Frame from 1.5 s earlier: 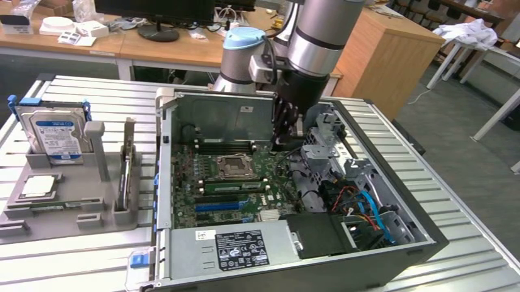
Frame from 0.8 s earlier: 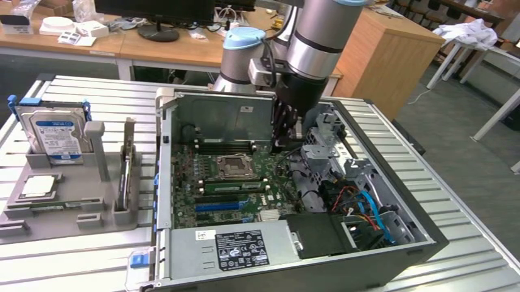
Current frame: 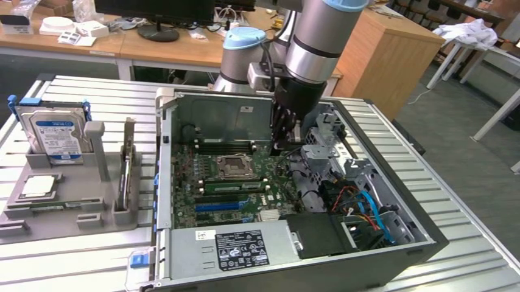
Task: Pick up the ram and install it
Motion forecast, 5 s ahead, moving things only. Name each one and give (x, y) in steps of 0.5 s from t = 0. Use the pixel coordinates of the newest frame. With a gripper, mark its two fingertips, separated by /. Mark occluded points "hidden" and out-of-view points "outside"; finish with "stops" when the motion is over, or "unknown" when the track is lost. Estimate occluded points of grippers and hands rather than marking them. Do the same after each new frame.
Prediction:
gripper: (273, 154)/(273, 154) (272, 156)/(272, 156) (272, 158)/(272, 158) (271, 159)/(271, 159) (271, 160)/(271, 160) (270, 162)/(270, 162) (270, 163)/(270, 163) (269, 164)/(269, 164) stops

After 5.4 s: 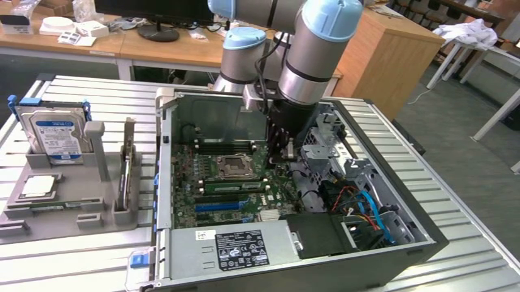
gripper: (268, 168)/(268, 168) (268, 169)/(268, 169) (268, 170)/(268, 170) (267, 171)/(267, 171) (267, 172)/(267, 172) (266, 173)/(267, 173) (266, 174)/(266, 174) (266, 175)/(266, 175) stops

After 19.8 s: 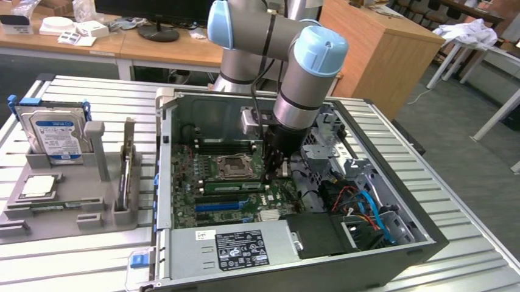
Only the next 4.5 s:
gripper: (265, 183)/(265, 183) (265, 183)/(265, 183) (265, 183)/(265, 183) (265, 183)/(265, 184) (265, 184)/(265, 184) (265, 184)/(265, 184) (265, 182)/(265, 182) (266, 179)/(266, 179) (268, 176)/(268, 176) (269, 172)/(269, 173)

